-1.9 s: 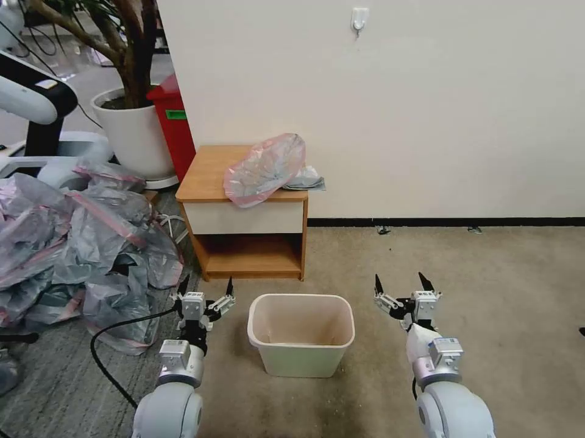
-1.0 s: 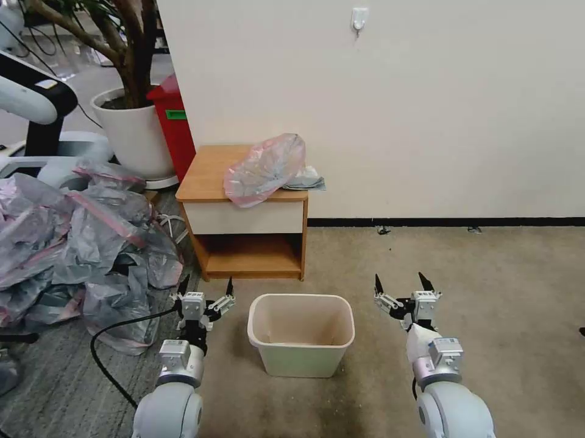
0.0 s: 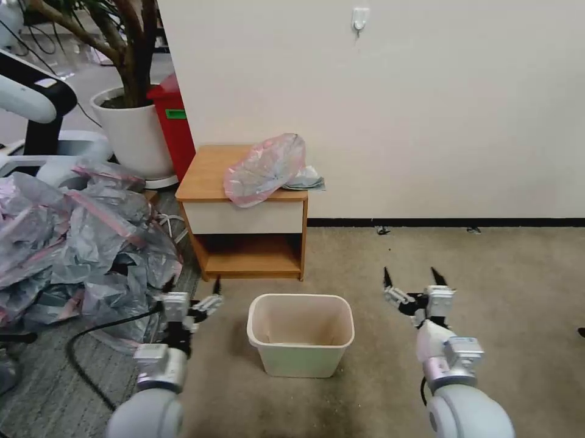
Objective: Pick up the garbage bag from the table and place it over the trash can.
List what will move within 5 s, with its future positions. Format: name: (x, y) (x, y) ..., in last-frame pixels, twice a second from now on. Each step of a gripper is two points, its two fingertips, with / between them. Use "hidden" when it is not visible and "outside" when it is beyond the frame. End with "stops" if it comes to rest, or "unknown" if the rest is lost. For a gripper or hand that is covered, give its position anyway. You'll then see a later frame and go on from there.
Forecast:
gray garbage bag with pink rim: (271, 170) (271, 170) (271, 170) (271, 170) (271, 170) (271, 170) (271, 170) (271, 170) (272, 173) (273, 207) (272, 257)
robot's left gripper: (177, 276)/(220, 277) (158, 274)/(204, 275) (156, 280)/(202, 280) (144, 285)/(191, 284) (128, 292)/(177, 288) (117, 295)/(168, 290) (113, 297)/(165, 291) (107, 297)/(160, 291) (102, 299)/(155, 292) (104, 297)/(157, 290) (109, 296)/(160, 290)
robot's right gripper: (430, 270)/(385, 270) (446, 261)/(397, 257) (405, 245)/(371, 231) (339, 225)/(331, 194) (322, 203)/(313, 174) (318, 193)/(309, 164) (317, 193)/(308, 167) (317, 186)/(313, 174) (315, 179)/(315, 179) (332, 196)/(332, 196) (319, 264)/(319, 264)

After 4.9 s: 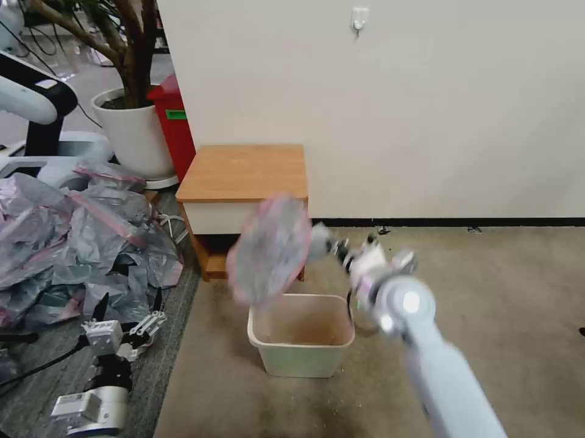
gray garbage bag with pink rim: (274, 249) (262, 290) (251, 322) (251, 323) (251, 325) (254, 326) (257, 328) stops
robot's left gripper: (109, 296)/(160, 289) (112, 298)/(163, 291) (117, 295)/(167, 290) (122, 295)/(171, 289) (124, 293)/(172, 289) (129, 292)/(177, 289) (138, 287)/(186, 288) (145, 290)/(193, 292) (224, 299)/(258, 311) (232, 317)/(268, 322) (226, 323)/(263, 324)
robot's right gripper: (325, 248)/(325, 248) (300, 302)/(300, 302) (309, 314)/(309, 314) (307, 322)/(307, 322) (317, 320)/(308, 315) (340, 324)/(314, 309) (352, 315)/(320, 297) (343, 303)/(313, 284) (362, 286)/(333, 269) (376, 290)/(346, 271) (379, 292)/(349, 273)

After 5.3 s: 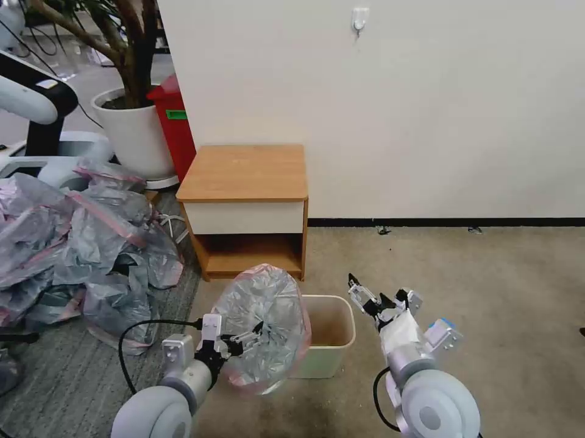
gray garbage bag with pink rim: (261, 328) (262, 326) (263, 325) (263, 325) (263, 326) (264, 325) (265, 323) (267, 323) (267, 323) stops
robot's left gripper: (226, 323)/(262, 324) (232, 320)/(266, 322) (228, 315)/(263, 317) (224, 323)/(258, 324) (230, 324)/(260, 324) (234, 324)/(263, 324) (240, 323)/(266, 323) (232, 320)/(259, 321) (235, 322)/(261, 322) (242, 322)/(267, 322) (249, 325)/(269, 324)
robot's right gripper: (381, 295)/(351, 275) (385, 294)/(355, 275) (386, 294)/(357, 274) (388, 296)/(358, 275) (390, 299)/(360, 278) (391, 300)/(362, 279) (393, 301)/(364, 280) (393, 300)/(364, 279) (391, 301)/(363, 280) (394, 303)/(366, 282) (394, 304)/(367, 283)

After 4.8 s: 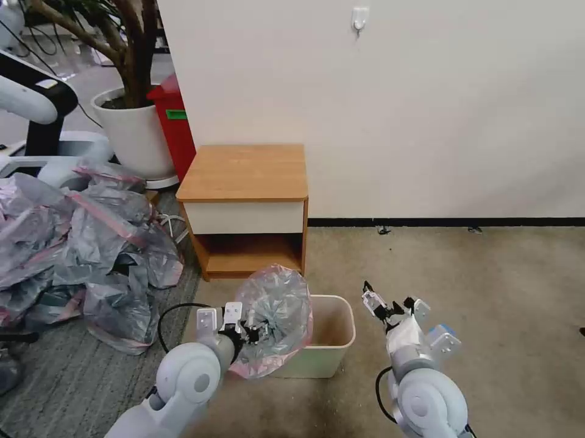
cream plastic trash can: (301, 334) (301, 334) (302, 336) (303, 337) (294, 324) (293, 326) (296, 330) (296, 332) stops
robot's left gripper: (247, 324)/(268, 323) (251, 327)/(269, 326) (257, 328)/(261, 328) (258, 326)/(259, 326) (251, 313)/(252, 313) (247, 314)/(248, 314) (249, 318)/(250, 318) (249, 320)/(250, 319) stops
robot's right gripper: (394, 303)/(367, 283) (395, 305)/(368, 284) (394, 305)/(367, 286) (398, 298)/(370, 279) (359, 290)/(332, 276) (306, 315)/(277, 311) (306, 312)/(276, 311) (303, 315)/(273, 316) (297, 315)/(274, 315) (290, 312)/(285, 312) (291, 308)/(291, 308)

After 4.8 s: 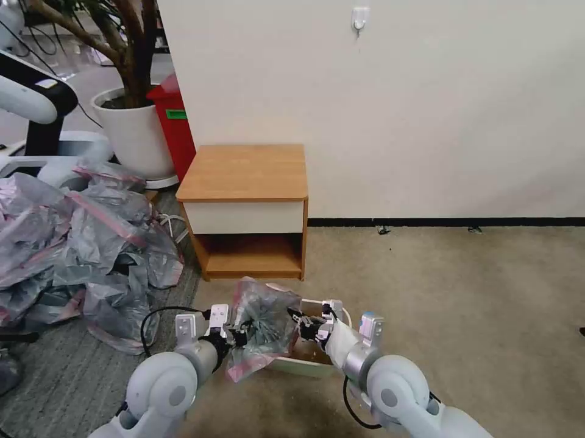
gray garbage bag with pink rim: (263, 326) (268, 321) (280, 316) (292, 309) (297, 306) (297, 305) (296, 306) (294, 307) (291, 301) (289, 292) (293, 290)
cream plastic trash can: (296, 336) (297, 336) (297, 337) (296, 328) (294, 318) (295, 315) (295, 314) (295, 313) (291, 306) (288, 298) (290, 295)
robot's left gripper: (249, 323)/(250, 323) (249, 324)/(250, 324) (250, 325)/(251, 325) (251, 319)/(252, 318) (248, 310)/(250, 310) (252, 305)/(253, 305) (253, 303)/(254, 303) (252, 301)/(254, 301) (248, 295)/(249, 295) (244, 290)/(245, 290) (245, 285)/(246, 285)
robot's right gripper: (290, 310)/(290, 310) (298, 300)/(297, 300) (324, 280)/(323, 280) (344, 278)/(344, 278) (355, 284)/(355, 284) (357, 292)/(357, 292) (355, 308)/(355, 308) (358, 319)/(351, 318) (376, 313)/(351, 311) (393, 287)/(361, 280) (357, 293)/(329, 273)

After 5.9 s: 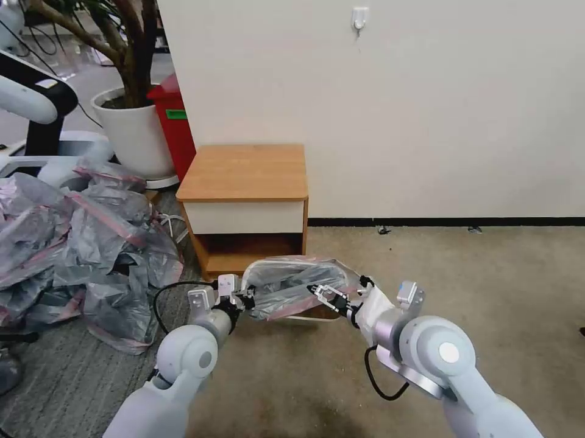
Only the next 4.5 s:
gray garbage bag with pink rim: (298, 287) (297, 287) (296, 284) (294, 276) (291, 272) (290, 268) (290, 271) (286, 276) (272, 276) (263, 279)
cream plastic trash can: (295, 291) (297, 290) (295, 288) (290, 279) (287, 274) (285, 270) (285, 272) (282, 276) (269, 277) (260, 280)
robot's left gripper: (254, 286)/(255, 286) (255, 286)/(257, 286) (254, 286)/(255, 285) (250, 280)/(251, 280) (244, 274)/(245, 274) (244, 272)/(245, 272) (245, 272)/(246, 272) (242, 281)/(243, 281) (227, 275)/(228, 275) (218, 277)/(219, 277)
robot's right gripper: (334, 307)/(309, 288) (322, 299)/(310, 289) (313, 291)/(313, 291) (315, 286)/(315, 286) (320, 278)/(320, 278) (325, 288)/(325, 288) (336, 295)/(336, 295) (345, 303)/(345, 303) (367, 284)/(361, 281) (349, 286)/(335, 282)

